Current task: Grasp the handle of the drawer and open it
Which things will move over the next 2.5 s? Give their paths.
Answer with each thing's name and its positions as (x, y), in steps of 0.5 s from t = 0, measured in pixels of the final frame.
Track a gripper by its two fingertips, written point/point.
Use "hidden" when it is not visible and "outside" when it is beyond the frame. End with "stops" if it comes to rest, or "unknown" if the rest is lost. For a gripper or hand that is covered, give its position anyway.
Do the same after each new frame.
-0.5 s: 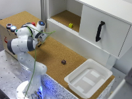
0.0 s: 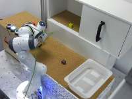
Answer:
wooden drawer with handle: (30, 37) (30, 37) (30, 37) (30, 37) (31, 37) (33, 39)
gripper: (40, 40)/(35, 36) (40, 40)/(35, 36) (38, 39)/(36, 36) (38, 38)/(36, 37) (39, 39)/(37, 37) (41, 40)/(39, 39)

